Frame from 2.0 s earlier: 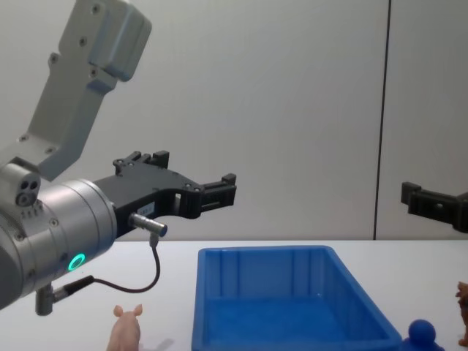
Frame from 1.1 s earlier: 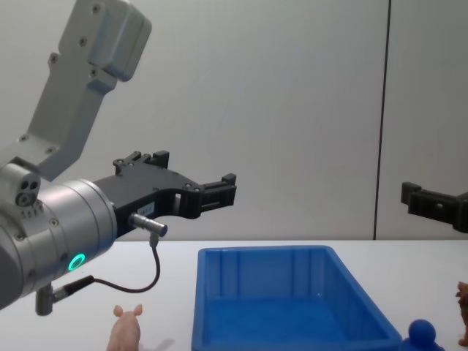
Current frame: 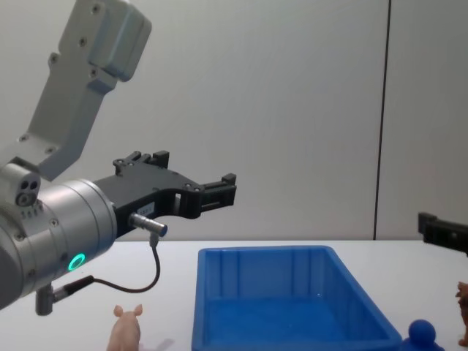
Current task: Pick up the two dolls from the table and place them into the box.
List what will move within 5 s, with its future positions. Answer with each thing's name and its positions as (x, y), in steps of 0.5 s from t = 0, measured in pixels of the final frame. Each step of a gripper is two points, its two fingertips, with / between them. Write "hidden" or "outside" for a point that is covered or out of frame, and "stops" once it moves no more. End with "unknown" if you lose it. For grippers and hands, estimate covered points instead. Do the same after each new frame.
brown toy lion: (465, 314) (465, 314) (465, 314) (465, 314) (464, 306) (443, 278) (372, 287) (301, 296) (254, 305) stops
robot's right gripper: (421, 224)/outside (454, 268)/outside outside outside outside (453, 276)/outside (379, 237)/(395, 233) (324, 236)/(351, 228) (329, 240)/(383, 225) (373, 258)/(431, 242) (392, 295)/(451, 278)

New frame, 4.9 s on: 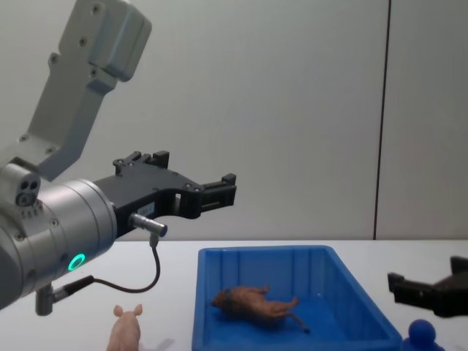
blue knobbed toy: (422, 341) (422, 341) (422, 340) (420, 324) (393, 271) (341, 253) (299, 299) (272, 326) stops
robot's left gripper: (164, 160)/(227, 183) (164, 160)/(227, 183) (164, 160)/(227, 183) (164, 160)/(227, 183) (164, 160)/(227, 183) (164, 160)/(227, 183) (164, 160)/(227, 183) (164, 160)/(227, 183) (163, 163)/(225, 186) (140, 189)/(203, 208) (111, 232)/(176, 247)
robot's right gripper: (391, 286)/(450, 269) (392, 322)/(445, 306) (400, 335)/(429, 325) (402, 313)/(417, 308) (375, 257)/(387, 254) (323, 239)/(338, 233) (305, 245)/(345, 231) (346, 250)/(403, 235) (372, 257)/(432, 242) (381, 258)/(442, 245) (384, 259)/(445, 245)

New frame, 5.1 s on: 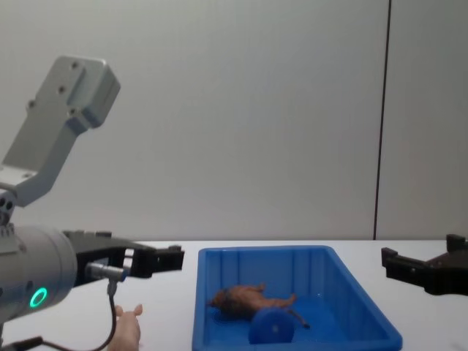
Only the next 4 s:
blue knobbed toy: (272, 326) (272, 326) (272, 326) (272, 326) (272, 326) (272, 326) (272, 326) (293, 327) (314, 328)
pink toy pig: (125, 334) (125, 334) (125, 334) (125, 334) (135, 307) (152, 262) (169, 217) (208, 262) (244, 317)
robot's left gripper: (105, 243)/(171, 256) (89, 287)/(156, 297) (87, 318)/(154, 323) (98, 345)/(139, 346) (99, 341)/(126, 343) (106, 284)/(132, 288) (147, 221)/(172, 225) (200, 185)/(224, 187) (230, 168)/(280, 170)

